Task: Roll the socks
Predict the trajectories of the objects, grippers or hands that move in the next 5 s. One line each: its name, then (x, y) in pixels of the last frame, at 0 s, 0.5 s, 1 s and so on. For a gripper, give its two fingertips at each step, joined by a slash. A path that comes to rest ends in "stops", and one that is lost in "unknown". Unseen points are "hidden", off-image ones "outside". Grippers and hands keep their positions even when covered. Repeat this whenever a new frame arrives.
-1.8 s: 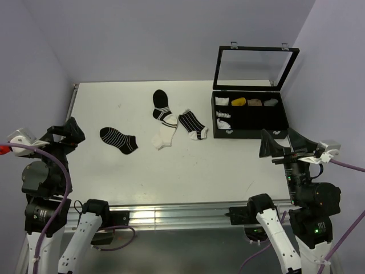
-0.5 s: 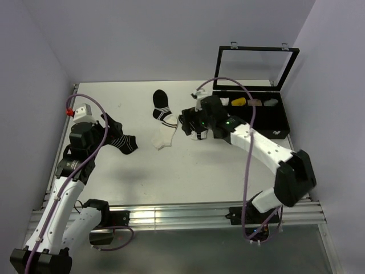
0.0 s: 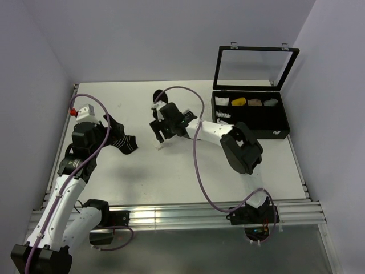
white sock with black stripes: (165, 132) (166, 134) (170, 140) hidden (177, 154) (177, 154) (177, 154) (177, 154) (177, 155) stops
robot's left gripper: (104, 133)/(122, 126) (104, 133)/(122, 125) (104, 132)/(122, 125) (103, 131)/(122, 124) (104, 133)/(123, 126) (102, 133)/(120, 126) (102, 134)/(121, 126) (102, 134)/(121, 126) (102, 134)/(121, 126) (109, 135)/(125, 126) (130, 160)/(142, 150)
robot's right gripper: (158, 138)/(169, 131) (159, 146)/(169, 140) (166, 157)/(177, 152) (161, 166)/(173, 160) (166, 170)/(173, 162) (164, 171)/(170, 162) (161, 171)/(166, 162) (161, 172)/(165, 165) (160, 170)/(162, 167) (159, 169)/(159, 169) (160, 171)/(160, 171)

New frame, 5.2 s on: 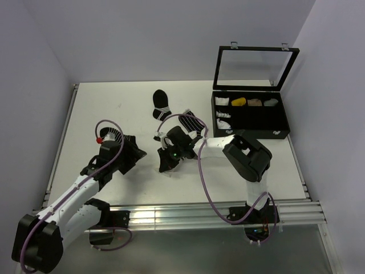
robot's left gripper: (135, 164)/(145, 153) (146, 168)/(153, 158) (153, 171)/(158, 164) (156, 170)/(159, 166) stops

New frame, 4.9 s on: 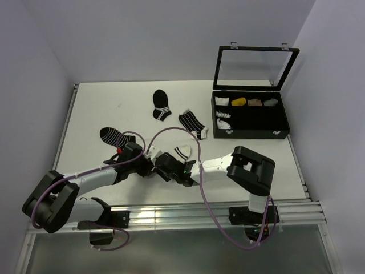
robot's left gripper: (158, 168)/(160, 166) (151, 168)/(155, 160) (151, 171)/(156, 164) (155, 168)/(159, 162) (157, 166)/(159, 164) (158, 165)/(159, 165) (156, 166)/(157, 165) (153, 167)/(155, 165) (151, 167)/(153, 164) (151, 167)/(153, 164) (149, 169)/(154, 163)
robot's right gripper: (161, 170)/(162, 170) (162, 168)/(162, 168) (161, 168)/(161, 168) (161, 168)/(161, 168) (161, 168)/(162, 168) (169, 166)/(173, 164) (168, 168)/(173, 164) (164, 169)/(169, 163) (164, 169)/(169, 163) (167, 166)/(167, 166) (165, 165)/(165, 165)

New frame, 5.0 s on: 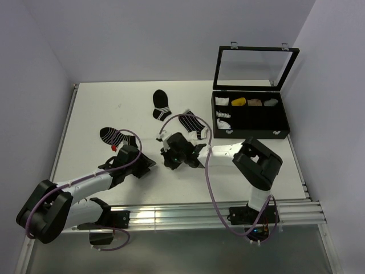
robot's left gripper: (149, 169)/(154, 163) (151, 168)/(157, 161) (156, 164)/(162, 158) (162, 161)/(165, 158) (164, 160)/(164, 160) (162, 161)/(162, 161) (162, 161)/(162, 161) (162, 161)/(162, 161) (162, 161)/(162, 161) (161, 162)/(161, 162) (150, 170)/(160, 161)
robot's right gripper: (165, 164)/(165, 164) (166, 164)/(166, 164) (166, 163)/(166, 163) (166, 163)/(166, 163) (168, 159)/(171, 158) (169, 163)/(173, 160) (165, 169)/(170, 164) (164, 168)/(169, 163) (164, 168)/(168, 164) (165, 165)/(165, 165) (169, 162)/(169, 162)

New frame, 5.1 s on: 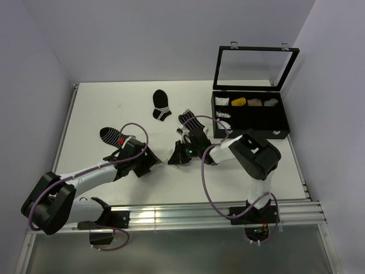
robot's left gripper: (150, 170)/(160, 161) (155, 164)/(163, 157) (158, 163)/(165, 157) (163, 161)/(167, 158) (160, 164)/(168, 157) (163, 162)/(169, 158) (162, 163)/(168, 159) (165, 162)/(166, 161) (164, 162)/(164, 162) (161, 163)/(161, 163) (161, 163)/(161, 163)
robot's right gripper: (169, 162)/(169, 162) (170, 162)/(170, 162) (171, 162)/(171, 162) (171, 162)/(171, 162) (171, 162)/(171, 162) (171, 162)/(171, 162) (171, 162)/(171, 162) (172, 162)/(172, 162) (176, 157)/(179, 158) (170, 161)/(174, 159) (167, 167)/(168, 165)

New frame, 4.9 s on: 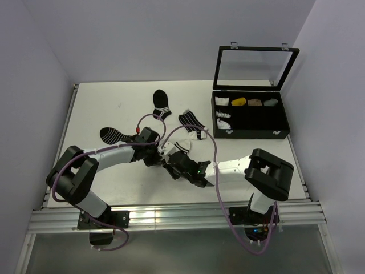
robot's left gripper: (161, 163)/(161, 163) (161, 163)/(161, 163) (161, 163)/(161, 163) (161, 163)/(161, 163) (161, 163)/(161, 163) (150, 170)/(159, 164) (147, 172)/(157, 164) (155, 165)/(162, 158) (160, 162)/(162, 160) (159, 163)/(159, 163) (155, 166)/(155, 166)
robot's right gripper: (167, 168)/(170, 166) (167, 166)/(169, 164) (166, 165)/(169, 163) (165, 168)/(168, 164) (163, 166)/(166, 164) (165, 163)/(165, 163) (167, 163)/(167, 163) (168, 163)/(168, 163) (168, 163)/(168, 163) (169, 158)/(174, 157) (166, 167)/(168, 164)

